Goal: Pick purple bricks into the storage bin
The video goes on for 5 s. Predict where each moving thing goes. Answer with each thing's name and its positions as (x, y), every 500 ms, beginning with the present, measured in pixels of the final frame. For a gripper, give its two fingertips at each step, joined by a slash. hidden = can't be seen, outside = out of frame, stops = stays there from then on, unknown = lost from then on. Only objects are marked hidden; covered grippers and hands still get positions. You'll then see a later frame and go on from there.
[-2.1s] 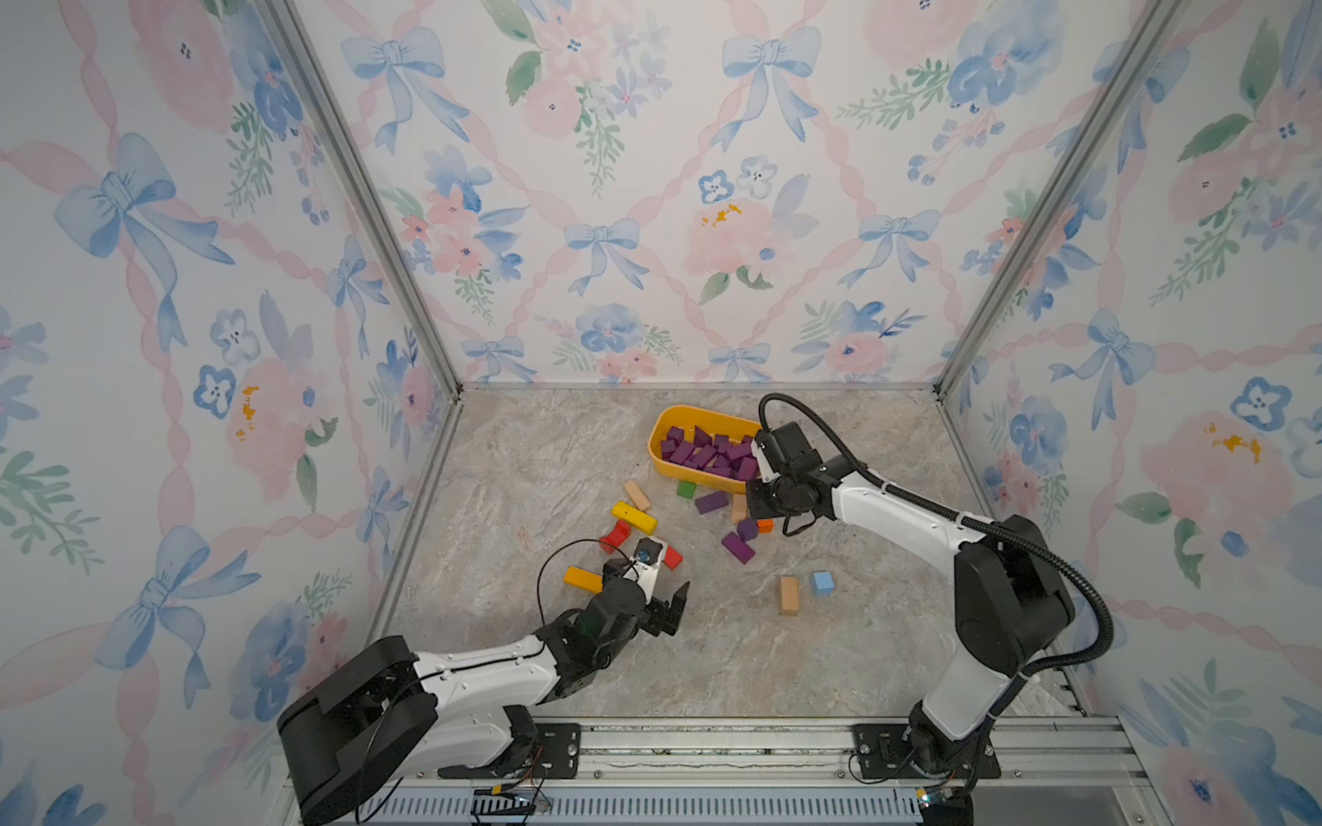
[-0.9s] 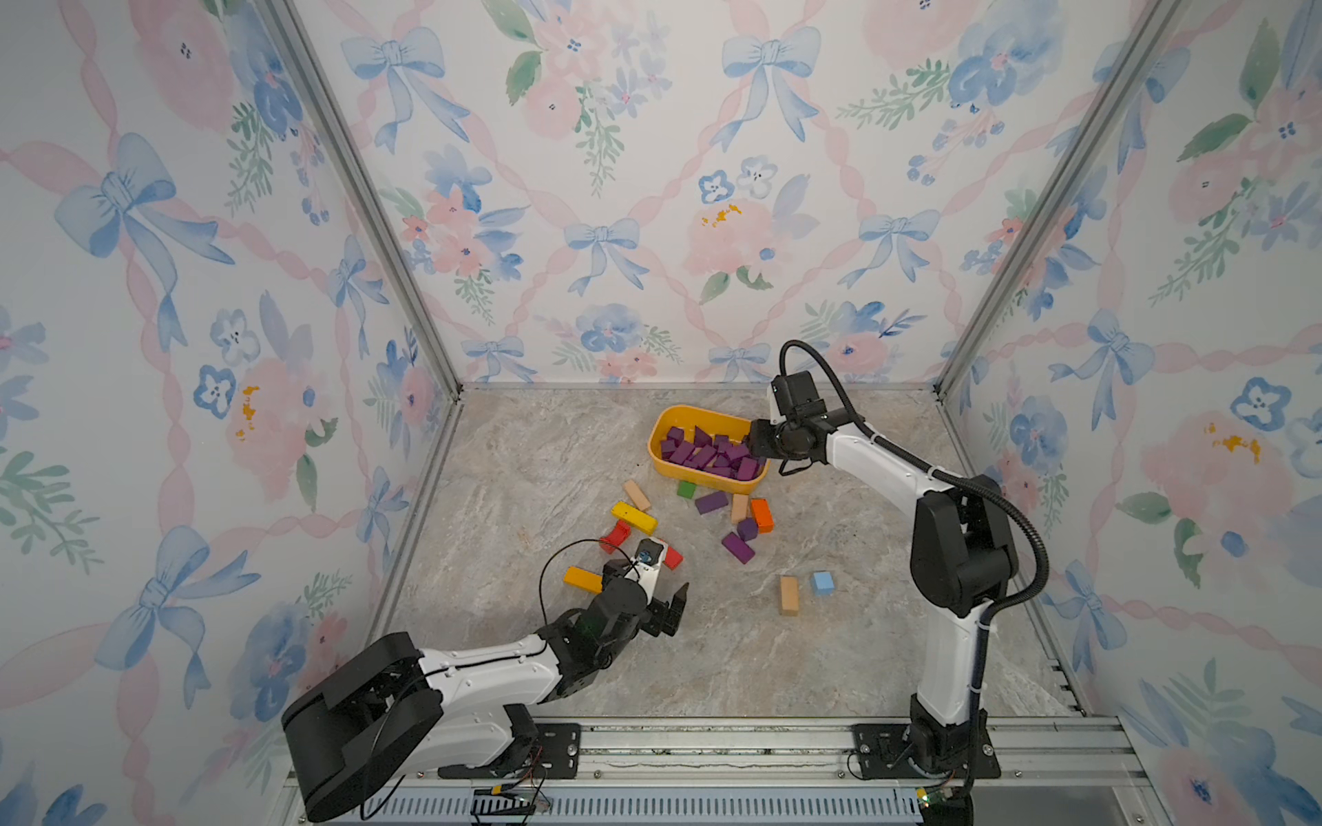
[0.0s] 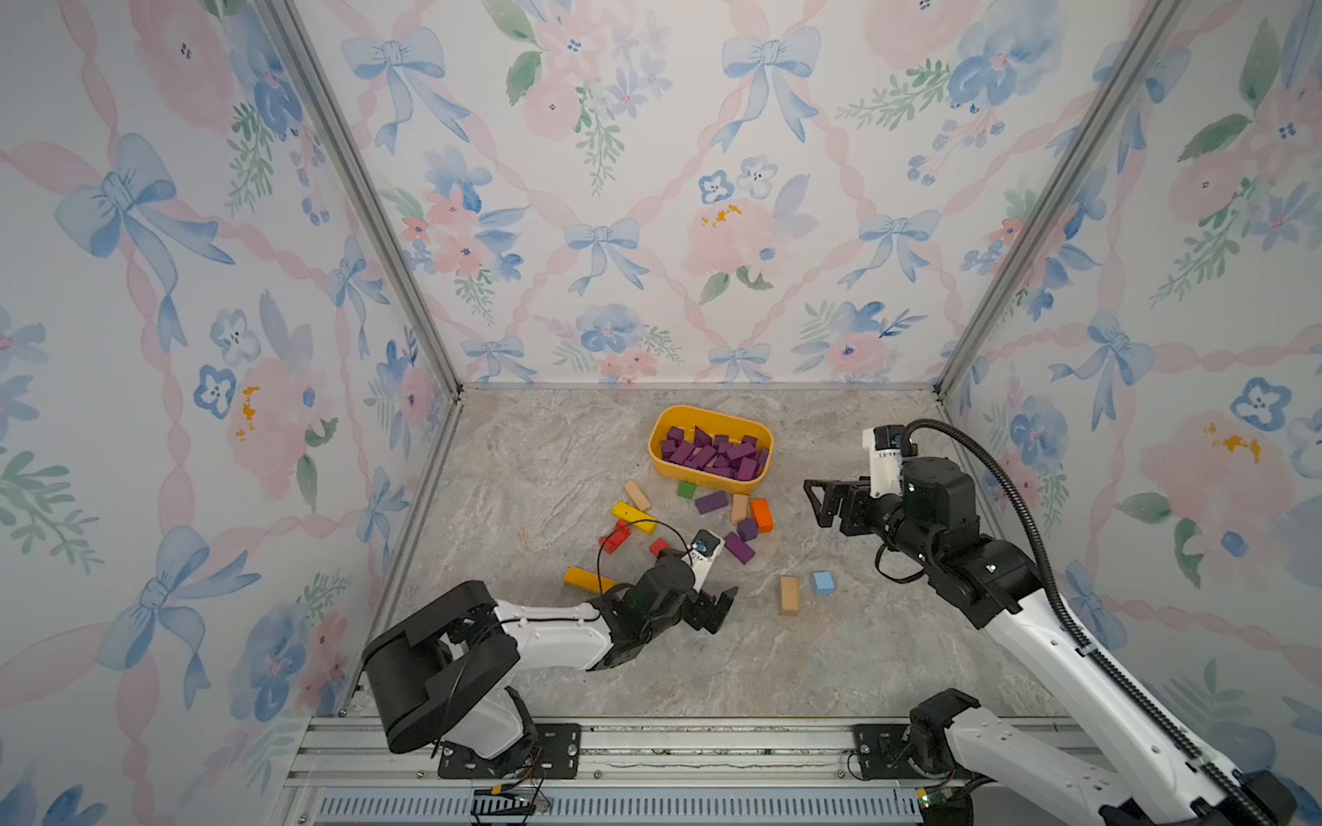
robot's left gripper: (694, 558)/(736, 591) (736, 557)/(763, 581) (734, 547)/(763, 572) (725, 539)/(754, 561) (733, 537)/(754, 554) (738, 540)/(751, 551) (733, 539)/(745, 549) (729, 515)/(741, 524) (717, 446)/(731, 452) (691, 424)/(735, 440) (675, 434)/(726, 451)
robot's right gripper: (807, 484)/(858, 481) (823, 510)/(872, 509) (835, 518)/(884, 521) (837, 519)/(886, 523) (837, 519)/(886, 523) (836, 522)/(885, 526) (835, 523)/(884, 528) (836, 523)/(884, 528) (832, 523)/(879, 529) (819, 530)/(864, 536) (789, 546)/(834, 547)

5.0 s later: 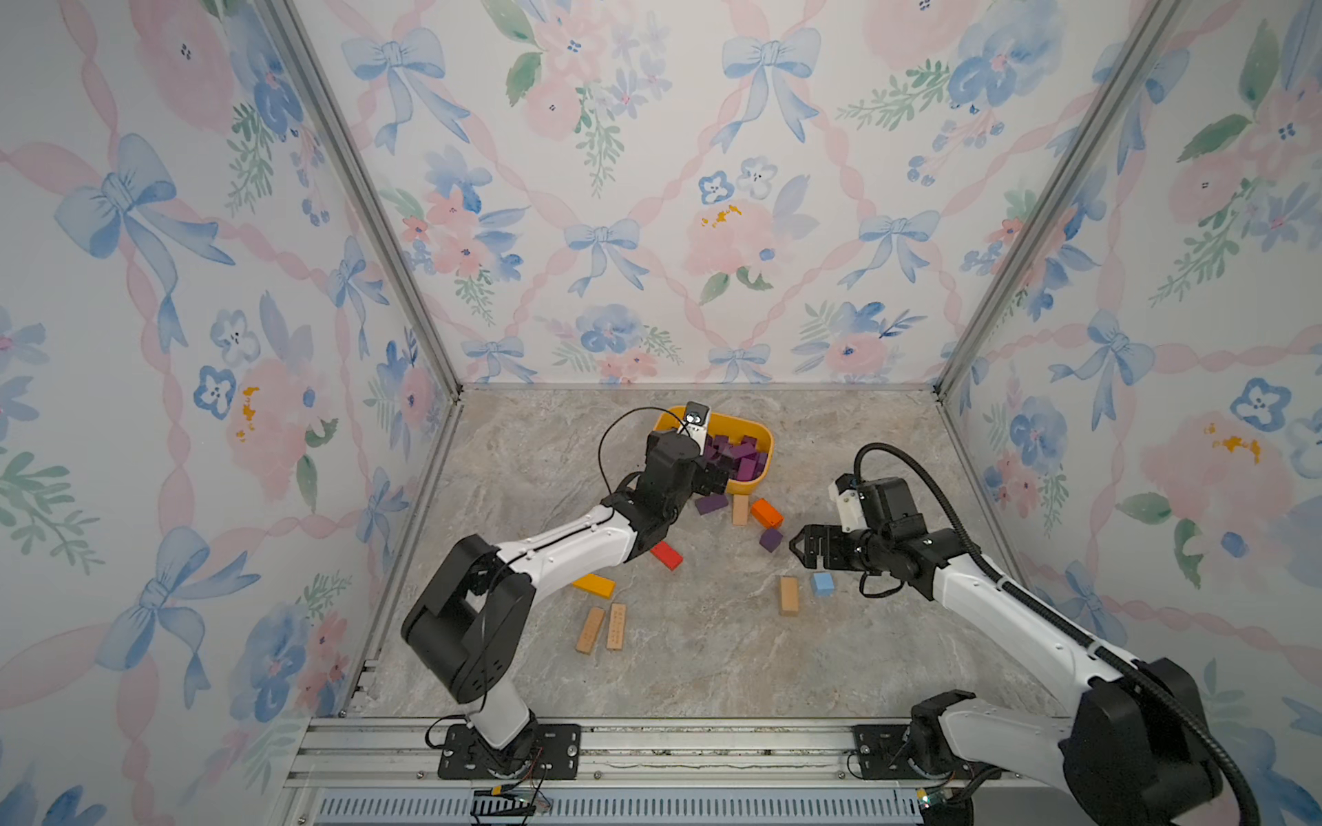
purple cube: (770, 539) hidden hidden (770, 539) hidden (746, 452) stops
robot's left gripper: (676, 433)/(726, 450) (649, 504)/(702, 525) (618, 536)/(671, 555) (618, 537)/(670, 557) (619, 544)/(671, 564) (617, 545)/(669, 564) (615, 544)/(667, 563) (631, 539)/(682, 556) (678, 510)/(727, 520) (693, 504)/(724, 518) (687, 499)/(714, 518)
robot's right gripper: (792, 545)/(837, 547) (763, 536)/(795, 535) (755, 537)/(777, 539) (761, 531)/(777, 531) (761, 527)/(775, 527) (744, 456)/(758, 457) (740, 442)/(765, 449) (758, 446)/(796, 448) (796, 487)/(843, 486) (831, 517)/(879, 519) (840, 524)/(889, 528)

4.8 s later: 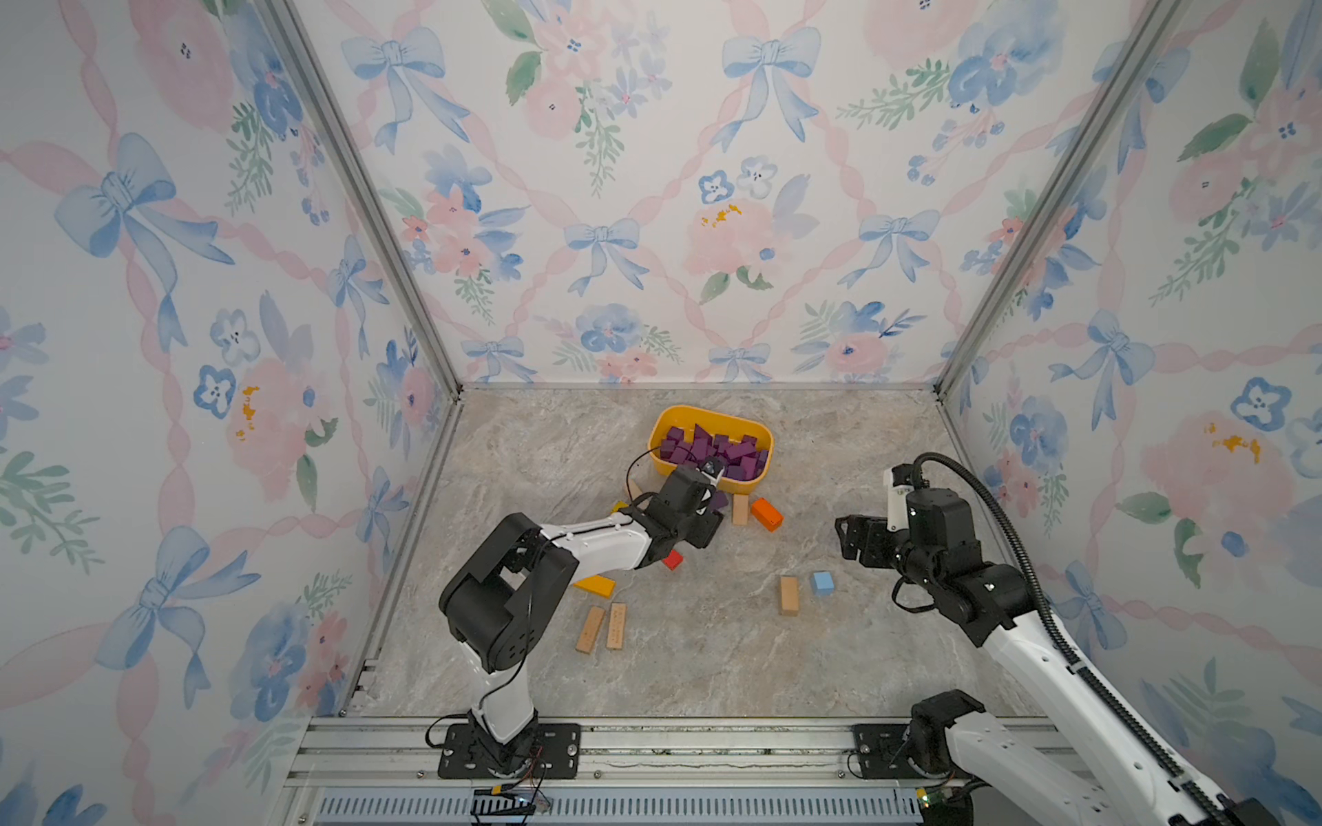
long purple brick: (711, 502) (711, 502) (712, 502) (715, 502) (718, 503) (718, 505) (719, 498) hidden hidden (700, 440) (699, 440)
robot's left gripper: (687, 500)/(716, 517) (692, 501)/(717, 520) (700, 496)/(724, 515) (701, 502)/(723, 520) (708, 508)/(720, 518) (705, 513)/(716, 522) (709, 502)/(720, 511) (717, 474)/(729, 483) (695, 439)/(733, 461) (616, 452)/(666, 468) (556, 490)/(608, 495)
robot's right gripper: (839, 522)/(888, 526) (843, 528)/(892, 532) (847, 528)/(897, 533) (850, 528)/(900, 534) (851, 528)/(900, 534) (851, 529)/(901, 535) (848, 530)/(898, 536) (846, 529)/(895, 537) (850, 528)/(901, 538) (862, 535)/(915, 548) (874, 530)/(929, 542)

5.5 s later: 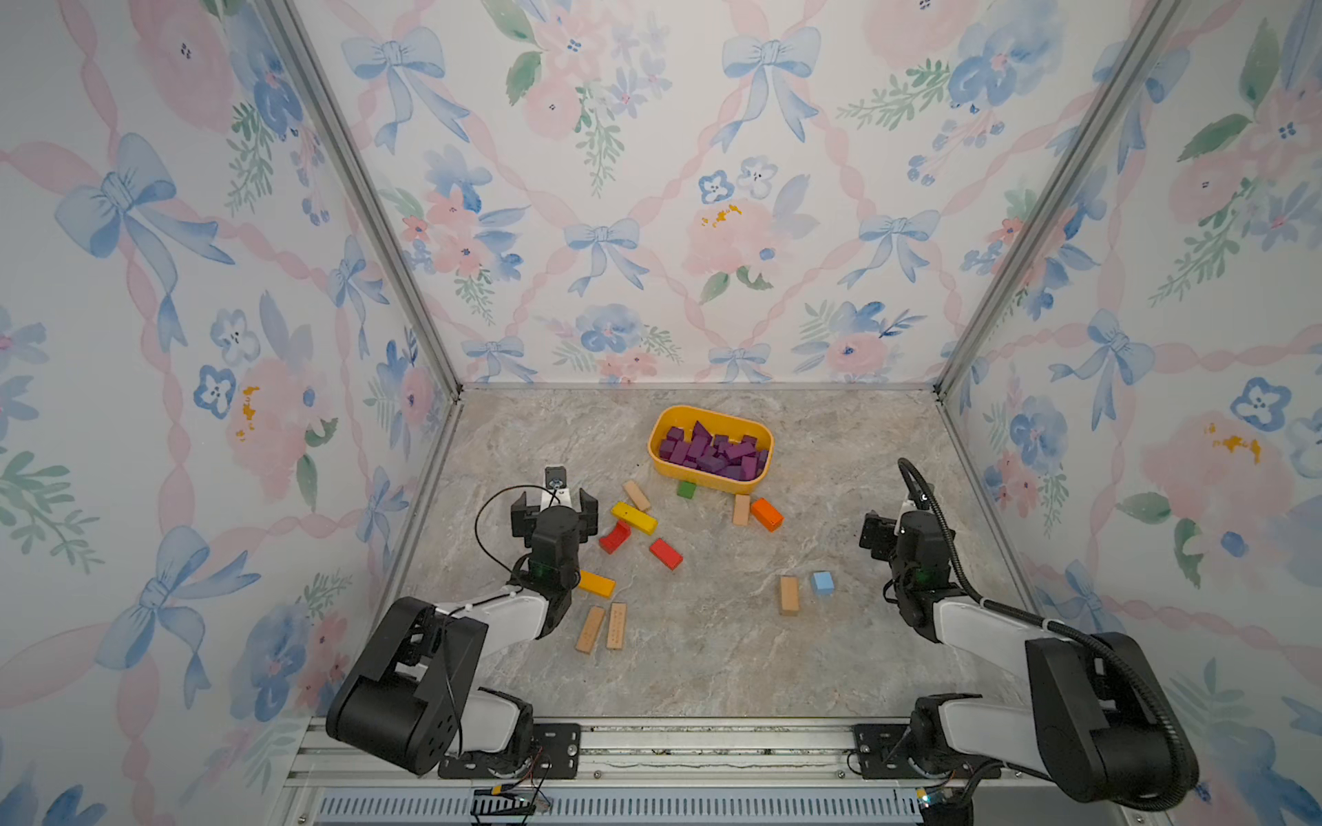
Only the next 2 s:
robot's left gripper: (527, 494)/(580, 491) (517, 498)/(570, 492) (506, 509)/(560, 502) (497, 512)/(552, 504) (508, 510)/(560, 507)

